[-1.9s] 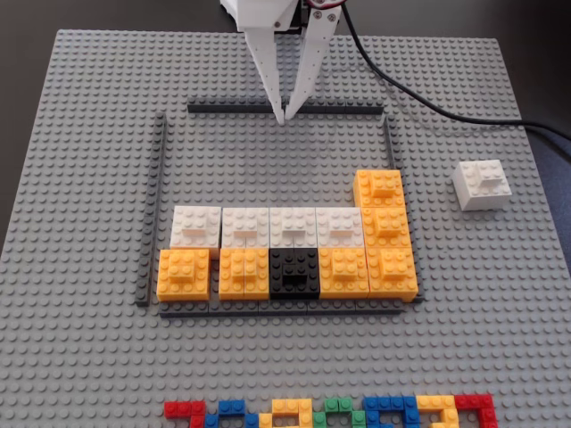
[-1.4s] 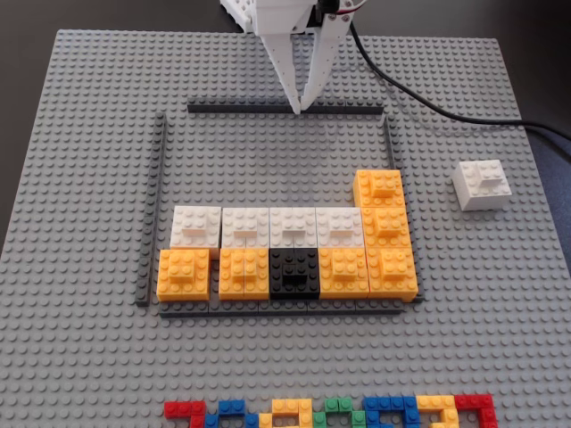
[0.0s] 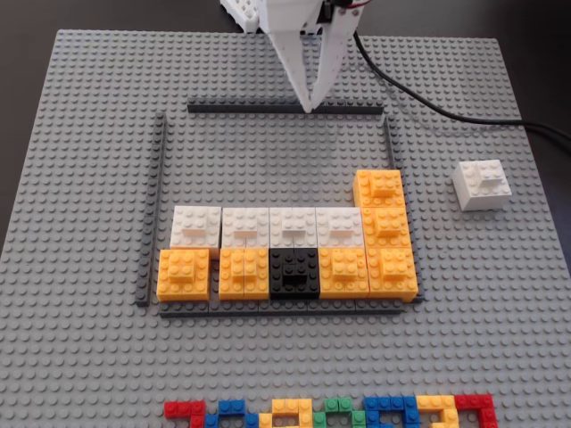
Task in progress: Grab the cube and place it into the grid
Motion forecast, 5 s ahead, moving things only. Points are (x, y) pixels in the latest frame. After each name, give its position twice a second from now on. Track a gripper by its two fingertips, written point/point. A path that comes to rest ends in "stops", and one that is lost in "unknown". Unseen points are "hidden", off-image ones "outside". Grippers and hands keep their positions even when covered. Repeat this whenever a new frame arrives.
white robot gripper: (308, 112)/(314, 108) (337, 70)/(344, 65) (392, 49)/(400, 43) (446, 88)/(455, 83) (474, 127)/(528, 116) (468, 160)/(548, 145) (473, 169)/(558, 152) (478, 173)/(559, 156) (479, 180)/(546, 167) (481, 186)/(531, 177) (479, 187)/(512, 179)

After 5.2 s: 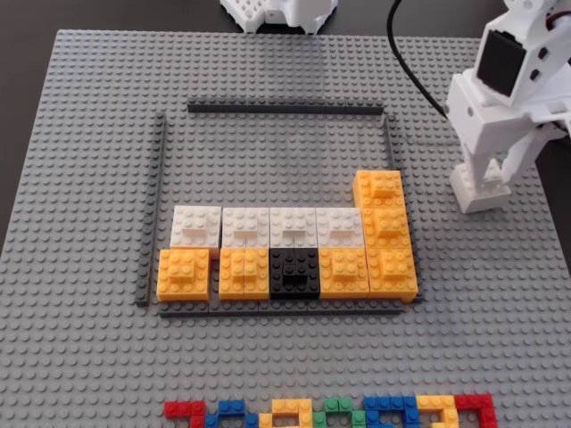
white lego cube: (480, 186) (472, 175) (464, 147) (436, 138) (356, 149) (317, 156) (319, 165) (331, 175) (333, 184) (335, 189) (337, 188)
white robot gripper: (478, 187)/(504, 180) (468, 176)/(496, 169) (462, 147)/(491, 139) (430, 137)/(463, 130) (345, 148)/(378, 144) (304, 156)/(334, 154) (306, 166)/(336, 164) (318, 176)/(348, 174) (319, 186)/(349, 184) (321, 192)/(351, 190) (323, 195)/(353, 192)

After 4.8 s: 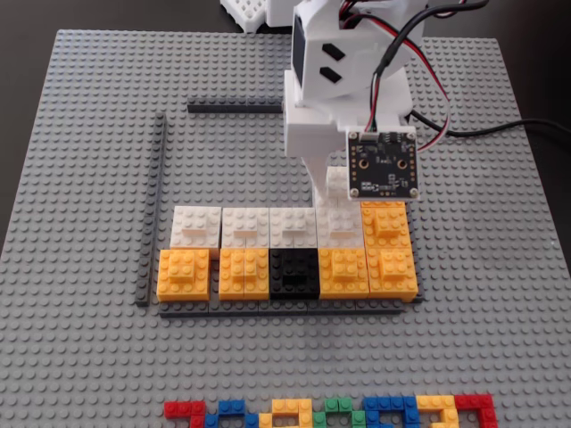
white lego cube: (337, 191) (336, 183) (335, 182) stops
white robot gripper: (323, 195)/(353, 193) (322, 193)/(353, 191) (321, 191)/(352, 188) (319, 189)/(351, 186) (317, 167)/(337, 163) (314, 147)/(332, 144) (310, 137)/(337, 136) (313, 150)/(341, 148) (316, 163)/(344, 161) (318, 171)/(346, 169) (318, 171)/(345, 169)

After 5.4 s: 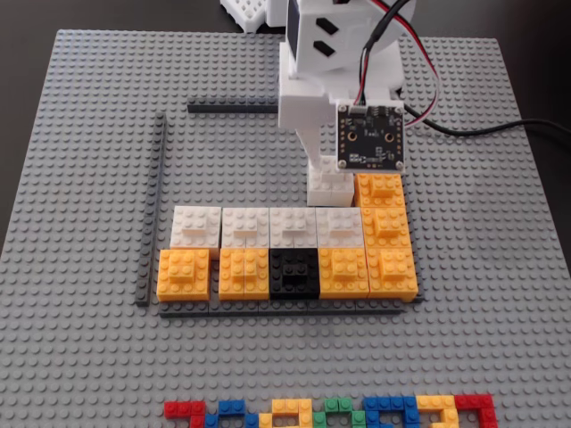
white lego cube: (330, 181) (334, 187) (335, 191) stops
white robot gripper: (318, 171)/(344, 169) (320, 176)/(349, 173) (322, 183)/(351, 181) (320, 189)/(352, 185) (317, 190)/(357, 185) (313, 185)/(362, 182) (315, 163)/(365, 163) (323, 43)/(342, 38) outside outside (278, 99)/(285, 95)

